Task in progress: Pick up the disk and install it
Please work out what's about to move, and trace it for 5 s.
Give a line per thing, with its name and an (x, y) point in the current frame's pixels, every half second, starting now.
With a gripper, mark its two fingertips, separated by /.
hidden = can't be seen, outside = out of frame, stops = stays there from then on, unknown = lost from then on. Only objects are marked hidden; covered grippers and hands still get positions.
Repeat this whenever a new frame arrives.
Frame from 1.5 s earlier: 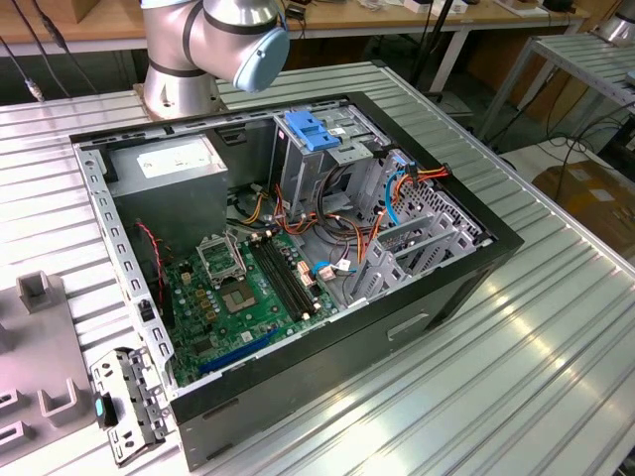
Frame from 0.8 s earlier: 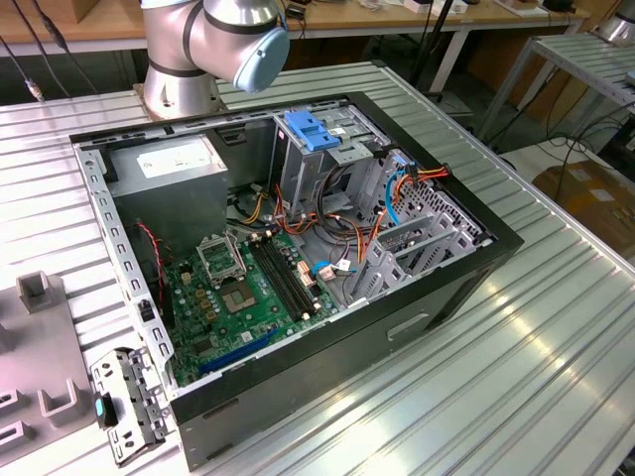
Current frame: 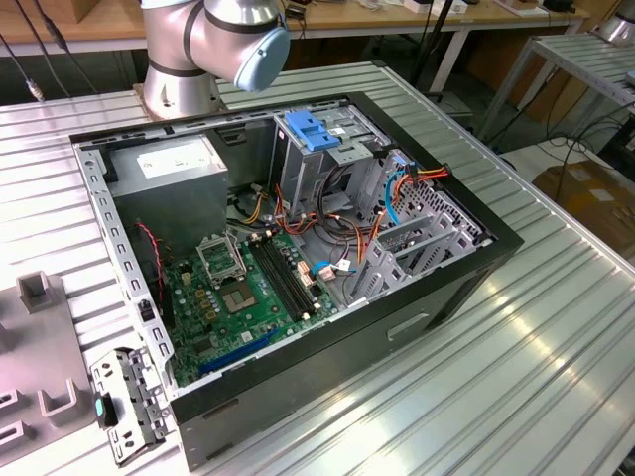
hard disk in blue caddy: hidden hidden hidden hidden (0, 159) (0, 151) (1, 139) (2, 126) (2, 116) (3, 109) (4, 101)

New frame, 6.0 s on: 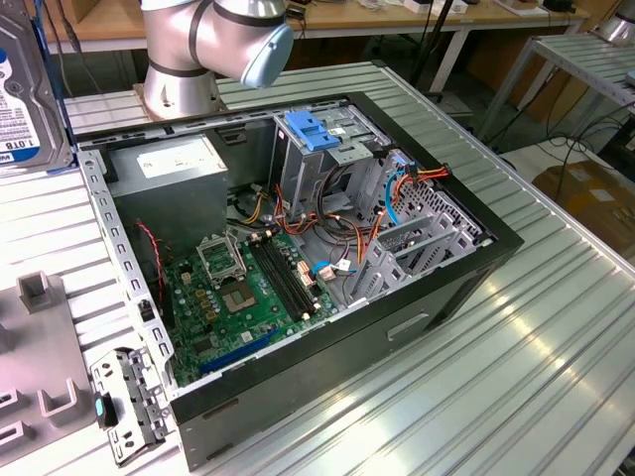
hard disk in blue caddy: (8, 89) (11, 88) (15, 86) (24, 85) (32, 85) (42, 85) (50, 85) (58, 85) (66, 85) (75, 86) (84, 86)
gripper: outside outside outside outside outside outside outside outside outside/(1, 65) (9, 46)/(14, 65) (20, 46)/(25, 65)

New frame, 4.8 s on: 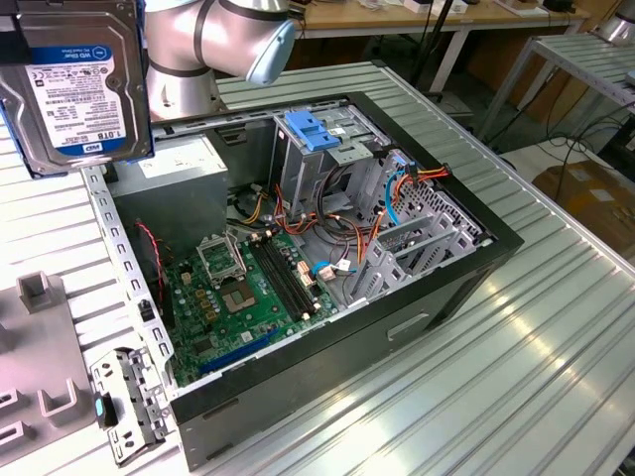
hard disk in blue caddy: (80, 86) (88, 86) (96, 86) (104, 86) (114, 86) (124, 86) (135, 86) (146, 86) (158, 86) (169, 86) (180, 86)
gripper: (16, 46)/(21, 65) (25, 47)/(31, 66) (35, 47)/(41, 66) (45, 48)/(52, 67) (57, 49)/(64, 68) (70, 50)/(77, 69) (79, 50)/(87, 69) (93, 51)/(102, 69) (105, 51)/(113, 70) (119, 51)/(128, 70) (131, 52)/(141, 69)

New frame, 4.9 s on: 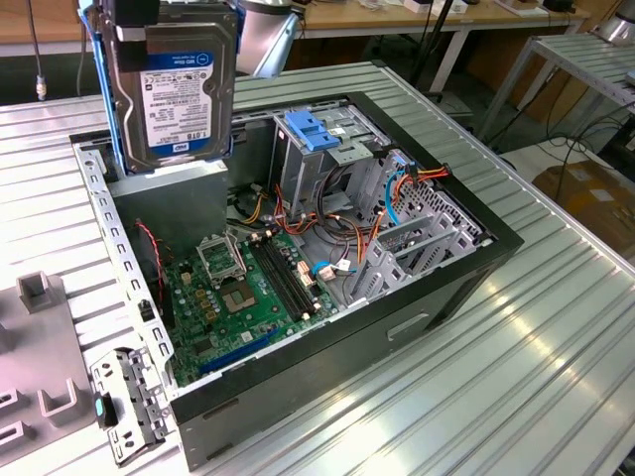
hard disk in blue caddy: (177, 86) (193, 86) (208, 86) (220, 86) (229, 86) (238, 86) (245, 86) (250, 86) stops
gripper: (129, 52)/(139, 70) (149, 51)/(159, 69) (164, 52)/(174, 69) (179, 52)/(190, 70) (189, 53)/(201, 70) (198, 53)/(210, 70) (207, 54)/(218, 71) (210, 54)/(222, 71) stops

